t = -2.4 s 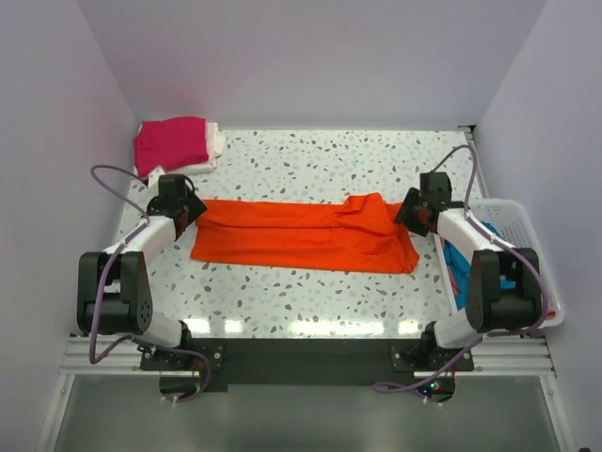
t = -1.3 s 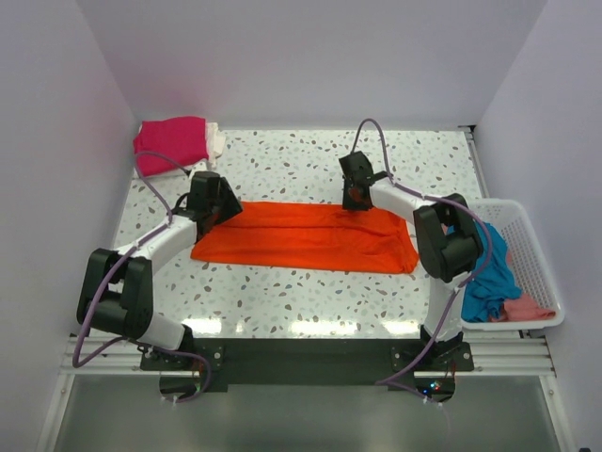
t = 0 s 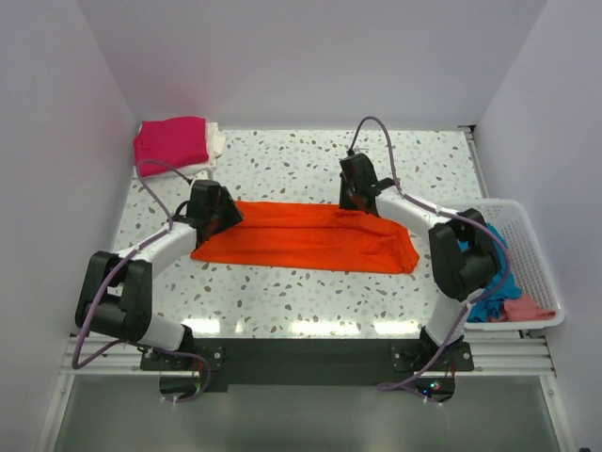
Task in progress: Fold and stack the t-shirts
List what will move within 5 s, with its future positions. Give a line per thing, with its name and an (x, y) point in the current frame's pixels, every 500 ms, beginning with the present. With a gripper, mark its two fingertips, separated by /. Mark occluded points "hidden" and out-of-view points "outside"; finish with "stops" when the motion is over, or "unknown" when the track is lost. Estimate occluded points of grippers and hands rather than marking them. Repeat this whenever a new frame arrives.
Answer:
robot's left gripper: (228, 222)/(241, 215) (228, 220)/(242, 214) (228, 221)/(242, 214) (230, 221)/(244, 214) (232, 221)/(247, 213) (235, 219)/(249, 213) (242, 221)/(256, 215) (241, 218)/(255, 212) stops
robot's right gripper: (344, 202)/(350, 203) (342, 204)/(350, 205) (344, 205)/(344, 205) (339, 218)/(339, 218) (325, 232)/(333, 233) (356, 230)/(372, 233) (357, 235)/(372, 238) (357, 238)/(372, 242) (360, 239)/(373, 244) (366, 242)/(374, 245) (369, 244)/(369, 244)

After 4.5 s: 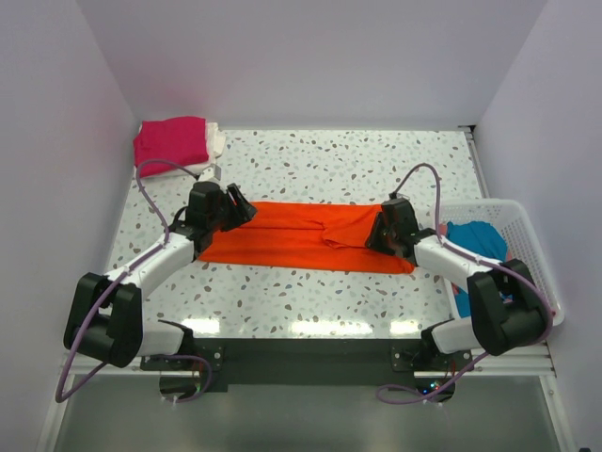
robot's left gripper: (241, 216)/(255, 210) (241, 216)/(255, 210) (240, 216)/(255, 210) (239, 216)/(254, 210) (237, 218)/(251, 212) (235, 213)/(247, 206) (233, 210)/(241, 206) (231, 216)/(238, 212) (227, 221)/(234, 217) (222, 219)/(229, 215) (224, 208)/(235, 201)
robot's right gripper: (366, 243)/(373, 245) (369, 244)/(369, 244) (370, 241)/(370, 241) (375, 249)/(375, 249) (379, 260)/(379, 260) (382, 267)/(382, 267) (383, 270)/(383, 270) stops

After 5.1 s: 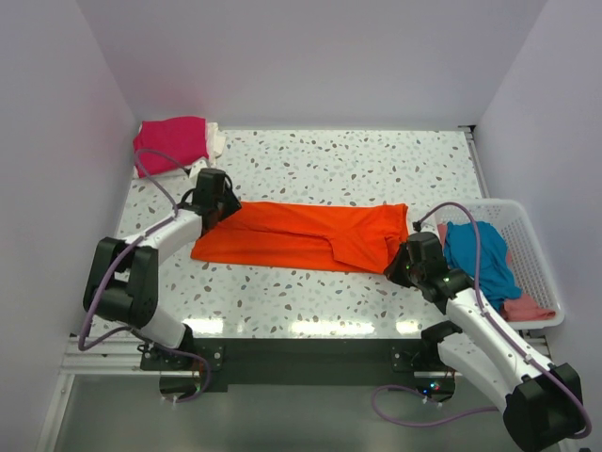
robot's left gripper: (225, 210)/(237, 203) (227, 210)/(236, 204) (224, 217)/(234, 211) (224, 222)/(233, 216) (223, 229)/(232, 224) (221, 236)/(231, 231) (218, 224)/(228, 218) (220, 208)/(230, 202) (219, 221)/(229, 215) (217, 230)/(226, 223) (217, 236)/(226, 230)
robot's right gripper: (385, 271)/(386, 271) (386, 271)/(387, 271) (387, 271)/(388, 271) (387, 271)/(388, 271) (387, 271)/(388, 271) (386, 269)/(388, 270) (384, 267)/(392, 270) (386, 260)/(402, 266) (381, 260)/(398, 266) (374, 258)/(391, 264) (369, 257)/(385, 264)

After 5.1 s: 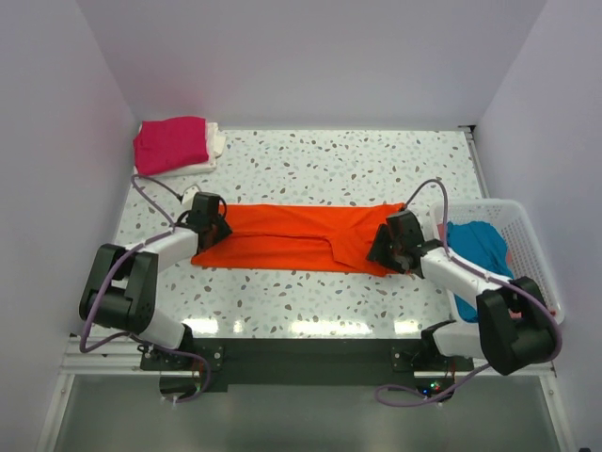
orange t-shirt: (307, 238) (303, 227) (302, 221) (300, 220) (300, 220) (300, 220) (301, 220) (306, 219) (315, 220) (322, 222) (326, 222)
robot's left gripper: (217, 236)/(226, 230) (223, 242)/(231, 238) (235, 257)/(241, 254) (238, 270)/(247, 266) (235, 247)/(247, 244) (235, 246)/(244, 244) (236, 252)/(243, 250) (253, 257)/(258, 256) (268, 266)/(273, 266) (284, 275)/(288, 275) (290, 282)/(294, 283)
robot's right gripper: (368, 257)/(384, 263) (363, 222)/(378, 229) (349, 187)/(364, 192) (343, 178)/(364, 183) (353, 177)/(378, 182) (343, 181)/(358, 187) (342, 193)/(353, 197) (343, 188)/(354, 192) (348, 179)/(359, 183) (348, 176)/(360, 179) (348, 173)/(360, 175)

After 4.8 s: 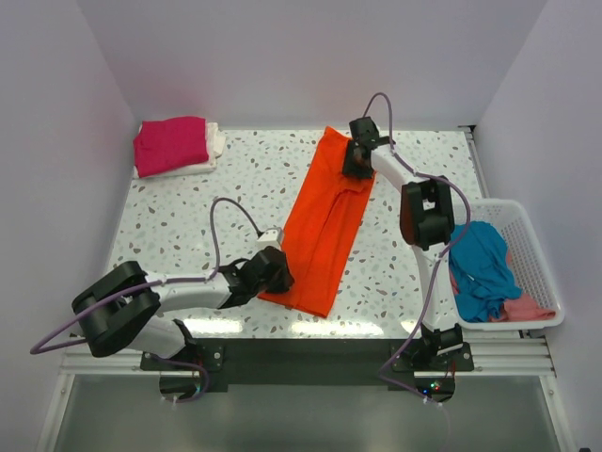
robot's left gripper: (288, 280)/(292, 280) (290, 285)/(295, 285) (296, 289)/(301, 289) (307, 295)/(313, 296) (300, 280)/(316, 284) (273, 293)/(288, 295) (274, 303)/(288, 305) (280, 305)/(286, 306) (279, 320)/(279, 320) (292, 293)/(292, 293) (299, 253)/(299, 253)
robot's right gripper: (348, 175)/(360, 177) (347, 172)/(359, 174) (343, 171)/(362, 172) (342, 164)/(367, 166) (355, 179)/(383, 184) (337, 293)/(359, 296) (337, 313)/(358, 318) (344, 312)/(347, 313) (335, 331)/(335, 331) (344, 308)/(344, 308) (358, 268)/(358, 268)

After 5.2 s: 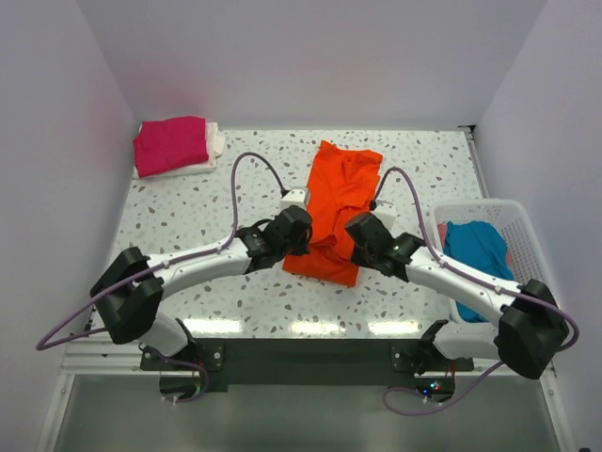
robot's left gripper: (305, 240)/(305, 240) (308, 206)/(308, 206) (310, 197)/(310, 197) (304, 189)/(317, 190) (304, 191)/(312, 191) (310, 197)/(314, 197) (313, 195)/(319, 196) (309, 191)/(321, 192) (299, 183)/(316, 183) (315, 218)/(324, 219) (310, 245)/(315, 246)
robot's right gripper: (357, 254)/(357, 254) (360, 230)/(360, 230) (365, 221)/(365, 221) (361, 202)/(376, 209) (354, 208)/(371, 214) (341, 234)/(354, 237) (344, 248)/(356, 251) (345, 250)/(357, 253) (350, 254)/(363, 258) (355, 216)/(370, 221) (340, 206)/(353, 208)

